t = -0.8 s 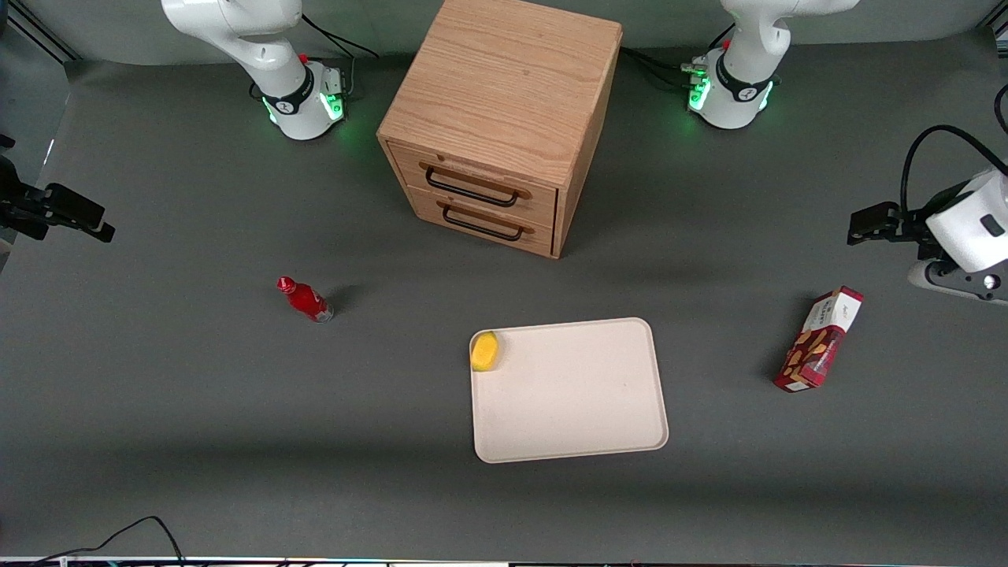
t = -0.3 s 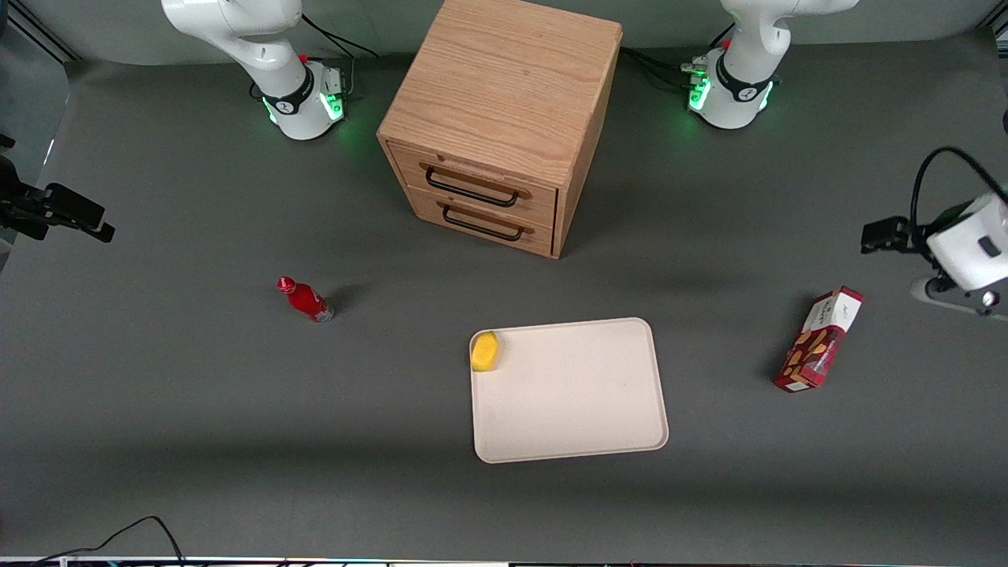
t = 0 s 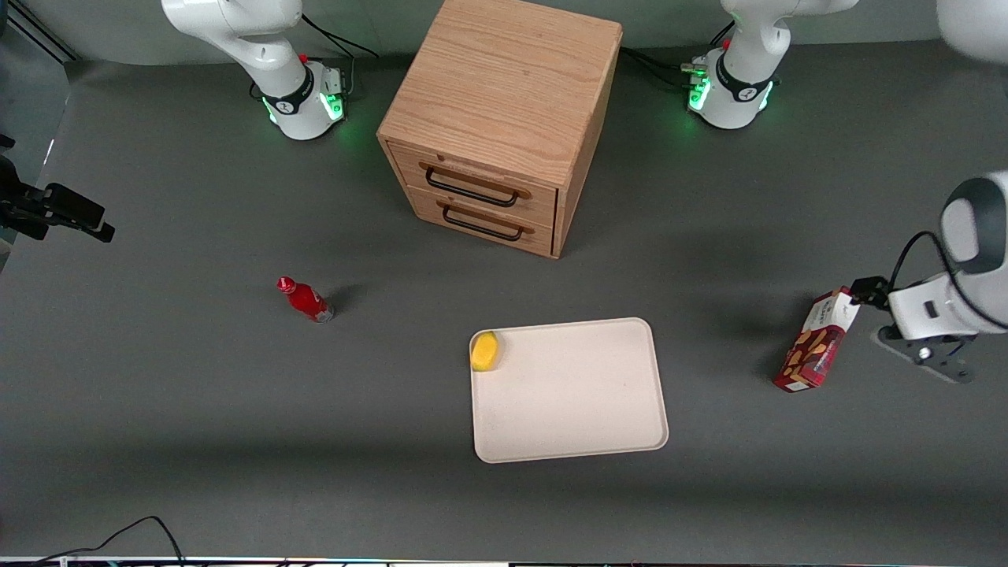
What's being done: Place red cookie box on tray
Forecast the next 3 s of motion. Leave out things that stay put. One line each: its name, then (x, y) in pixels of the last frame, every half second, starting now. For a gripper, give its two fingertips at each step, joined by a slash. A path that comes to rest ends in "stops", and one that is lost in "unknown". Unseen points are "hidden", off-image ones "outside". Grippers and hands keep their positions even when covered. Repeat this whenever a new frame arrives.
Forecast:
red cookie box: (819, 339) (820, 338) (826, 329) (728, 329) (687, 342) (667, 361) (650, 376)
right gripper: (882, 345)/(920, 362) (822, 335)/(844, 346) (830, 327)/(857, 340) (726, 334)/(757, 338) (745, 331)/(780, 334) (809, 325)/(850, 330) (865, 320)/(910, 326)

